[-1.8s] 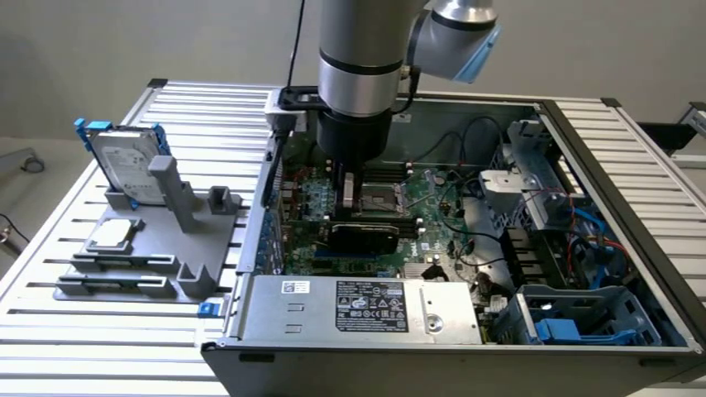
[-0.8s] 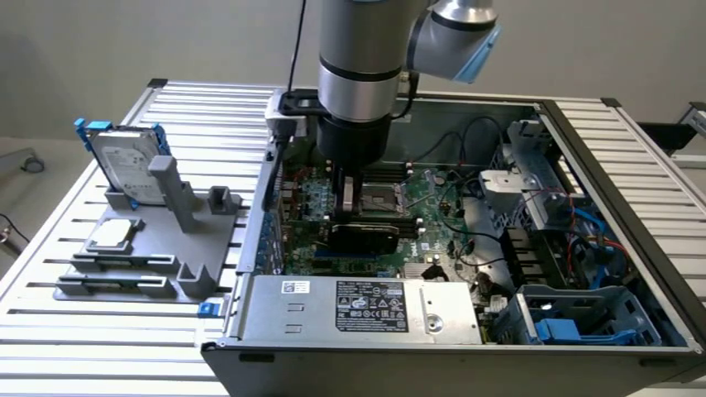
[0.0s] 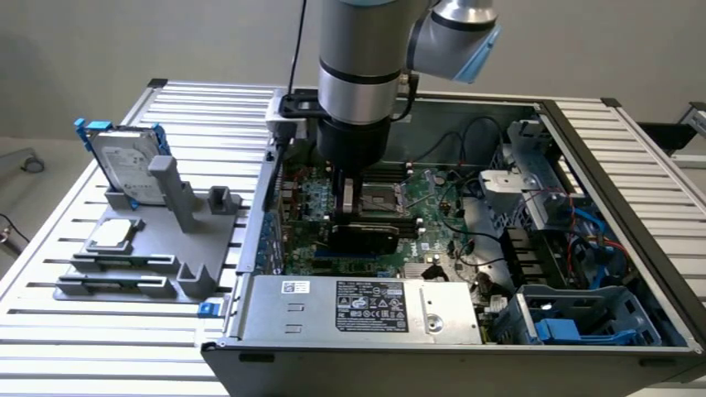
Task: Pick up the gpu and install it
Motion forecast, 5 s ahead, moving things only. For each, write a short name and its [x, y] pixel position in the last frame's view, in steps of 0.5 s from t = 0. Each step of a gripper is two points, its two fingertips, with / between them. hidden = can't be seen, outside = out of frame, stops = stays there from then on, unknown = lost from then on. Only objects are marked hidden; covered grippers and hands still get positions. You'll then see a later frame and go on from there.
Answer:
gripper: [342, 220]/[342, 221] [342, 221]/[342, 222] [341, 222]/[341, 223] [341, 221]/[341, 221] [340, 217]/[340, 218] [335, 217]/[335, 217] [329, 216]/[329, 216] [325, 215]/[325, 216] [320, 214]/[320, 214] [313, 214]/[313, 214] [309, 214]/[309, 214]

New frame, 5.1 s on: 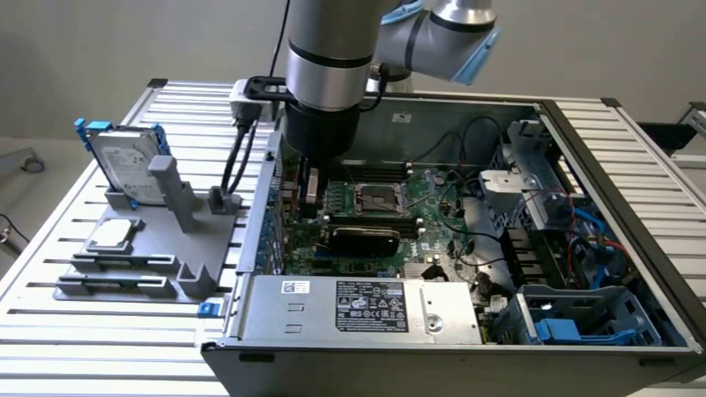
gripper: [308, 214]/[308, 215] [305, 214]/[305, 215] [304, 211]/[304, 211] [301, 210]/[301, 211] [298, 211]/[298, 211] [295, 210]/[295, 211] [295, 209]/[294, 210] [293, 208]/[293, 209] stops

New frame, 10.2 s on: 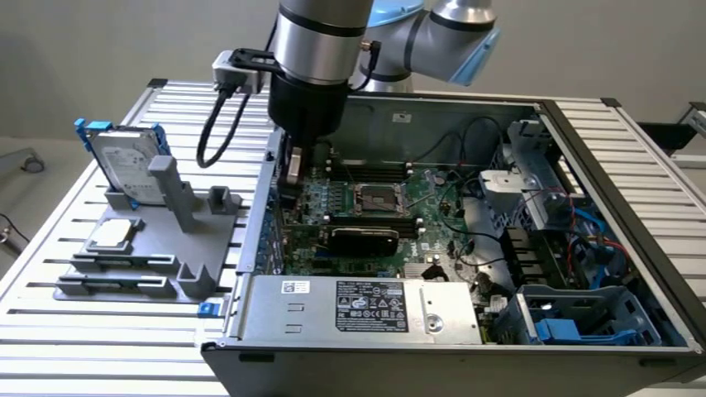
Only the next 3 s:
gripper: [288, 205]/[287, 205] [292, 204]/[292, 205] [300, 205]/[300, 205] [310, 206]/[310, 206] [320, 206]/[320, 206] [330, 206]/[330, 207] [338, 207]/[338, 207]

